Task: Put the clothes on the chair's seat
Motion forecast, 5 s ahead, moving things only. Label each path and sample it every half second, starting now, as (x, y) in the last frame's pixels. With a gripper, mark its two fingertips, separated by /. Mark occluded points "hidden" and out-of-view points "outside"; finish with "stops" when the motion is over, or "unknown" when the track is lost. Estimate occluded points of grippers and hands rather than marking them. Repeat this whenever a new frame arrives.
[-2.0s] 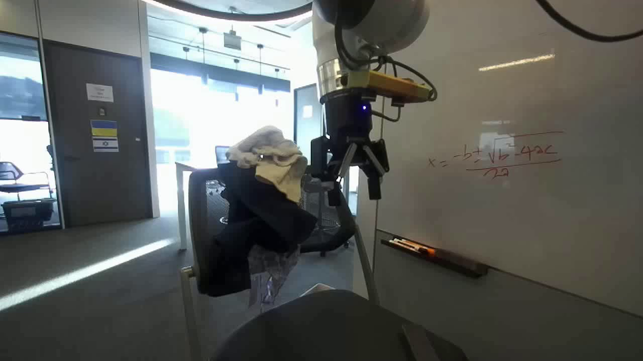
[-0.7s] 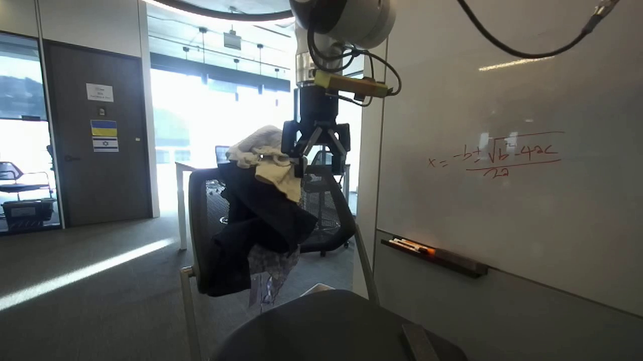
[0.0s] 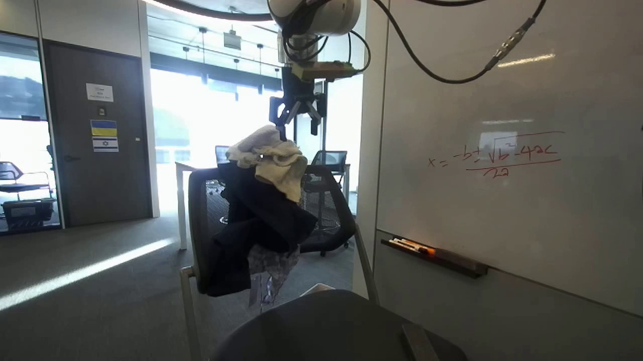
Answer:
cream towel: (271, 160) (271, 161) (272, 163) (272, 166) (272, 168) (273, 167) (289, 156) (307, 187) (311, 264) (310, 327) (306, 348)
gripper: (315, 134)/(286, 140) (284, 135)/(258, 141) (275, 139)/(259, 147) (272, 151)/(266, 154) (274, 154)/(265, 159) (273, 154)/(271, 155) (294, 117)/(291, 117) (321, 112)/(319, 111) (300, 200)/(297, 200) (319, 269)/(314, 270) (328, 235)/(302, 238)

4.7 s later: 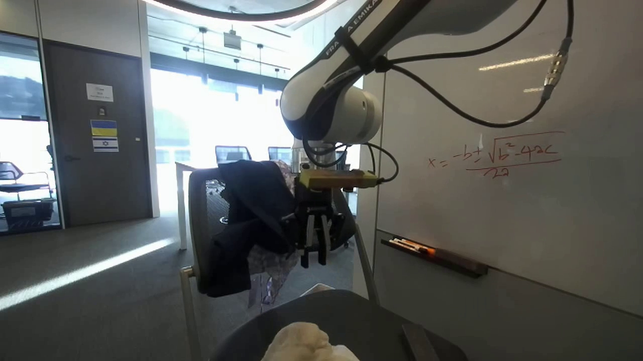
dark navy garment: (255, 223) (255, 223) (255, 223) (255, 223) (255, 223) (255, 224) (254, 225) (254, 226) (258, 219) (271, 210) (291, 209)
checkered garment: (276, 237) (276, 237) (276, 237) (276, 237) (276, 237) (275, 238) (274, 239) (273, 240) (280, 233) (294, 222) (313, 211)
gripper: (322, 264)/(307, 266) (322, 196)/(290, 198) (302, 163)/(271, 166) (299, 178)/(269, 183) (305, 182)/(275, 187) (296, 185)/(267, 185) (291, 201)/(271, 199) (285, 209)/(281, 209) (282, 203)/(280, 202) (299, 165)/(296, 165) (305, 144)/(303, 143)

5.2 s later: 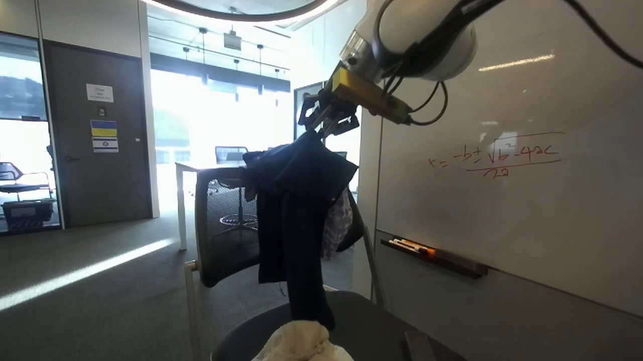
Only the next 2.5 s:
dark navy garment: (299, 211) (365, 211) (349, 236) (316, 273) (302, 303) (291, 326)
checkered garment: (321, 208) (381, 211) (378, 249) (358, 296) (352, 326) (349, 346)
gripper: (313, 142)/(310, 141) (369, 105)/(366, 104) (359, 110)/(356, 108) (327, 177)/(324, 177) (319, 222)/(317, 222) (308, 268)/(305, 269)

